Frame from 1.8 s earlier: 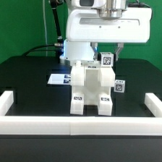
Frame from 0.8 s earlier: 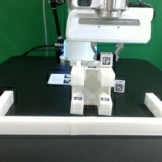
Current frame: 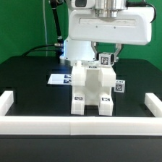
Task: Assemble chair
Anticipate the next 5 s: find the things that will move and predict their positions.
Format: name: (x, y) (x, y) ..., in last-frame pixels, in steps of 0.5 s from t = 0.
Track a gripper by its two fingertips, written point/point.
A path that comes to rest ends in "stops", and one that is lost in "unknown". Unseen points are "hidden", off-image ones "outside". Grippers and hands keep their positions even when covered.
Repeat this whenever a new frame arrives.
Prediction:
white chair assembly: (93, 86) (94, 86) stops
gripper: (101, 60)/(112, 61) (103, 60)/(112, 61) (105, 60)/(112, 62) (103, 59)/(115, 62) (98, 59)/(121, 62) (96, 60)/(122, 61) (96, 61)/(121, 61) (96, 62)/(120, 61) (103, 61)/(113, 61) stops

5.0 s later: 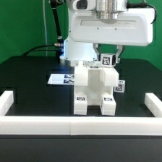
white chair assembly: (95, 86) (95, 86) (96, 86) (97, 86) stops
gripper: (103, 61)/(114, 62) (104, 61)/(113, 63) (107, 61)/(113, 63) (106, 60)/(116, 64) (103, 60)/(123, 63) (99, 61)/(125, 62) (98, 61)/(124, 61) (103, 61)/(117, 61) (104, 61)/(116, 61) (104, 61)/(116, 62) (106, 61)/(115, 62)

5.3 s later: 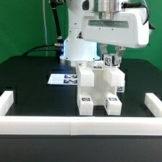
white cube nut with markers: (111, 61) (113, 61) (113, 61) (113, 61) (113, 61) (113, 61) (112, 61) (112, 61) (112, 61) (114, 61) (115, 61)
gripper: (107, 61)/(115, 63) (109, 61)/(115, 63) (105, 60)/(121, 64) (101, 60)/(126, 62) (100, 61)/(126, 62) (102, 62)/(121, 61) (106, 61)/(117, 62) (106, 61)/(117, 62) (109, 61)/(117, 63) (111, 61)/(117, 63) (107, 60)/(123, 64)

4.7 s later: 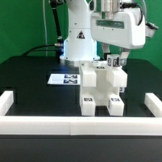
white cube nut with markers: (114, 61) (115, 62) (115, 62) (115, 62) (114, 62) (114, 62) (114, 62) (116, 62) (117, 62) (118, 62) (118, 62)
gripper: (109, 60)/(119, 64) (105, 60)/(125, 63) (102, 61)/(128, 62) (101, 62)/(127, 62) (107, 62)/(120, 62) (108, 61)/(120, 62) (109, 61)/(120, 62) (113, 61)/(121, 63) (113, 61)/(122, 64) (108, 60)/(130, 63) (106, 61)/(132, 62)

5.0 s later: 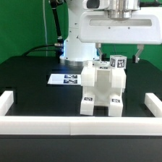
white cube nut with markers: (118, 62) (118, 62) (118, 62) (119, 62) (117, 62) (116, 62) (121, 61) (124, 61) stops
white chair assembly: (103, 87) (103, 87) (103, 87) (102, 87) (101, 86) (100, 85) (104, 82) (107, 79) stops
gripper: (106, 61)/(132, 62) (105, 62)/(132, 62) (107, 62)/(129, 62) (112, 62)/(123, 62) (112, 62)/(123, 62) (112, 62)/(123, 62) (105, 61)/(129, 63) (105, 60)/(130, 62) (107, 56)/(132, 57) (105, 54)/(130, 55) (95, 57)/(118, 58)

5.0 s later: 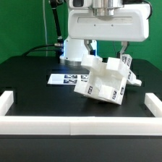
white cube nut with markers: (125, 61) (121, 62) (117, 62) (114, 63) (114, 63) (114, 63) (116, 62) (121, 61) (123, 62) (126, 62) (127, 63)
white chair assembly: (107, 79) (104, 82) (100, 84) (98, 86) (98, 86) (98, 86) (100, 84) (104, 80) (105, 80) (107, 80) (108, 80)
gripper: (95, 57)/(118, 58) (88, 62)/(112, 65) (81, 67)/(106, 70) (80, 54)/(105, 55) (90, 38)/(115, 36) (94, 41)/(118, 40) (102, 61)/(123, 62) (102, 63)/(123, 64) (99, 60)/(120, 60) (90, 59)/(113, 59) (90, 59)/(113, 59)

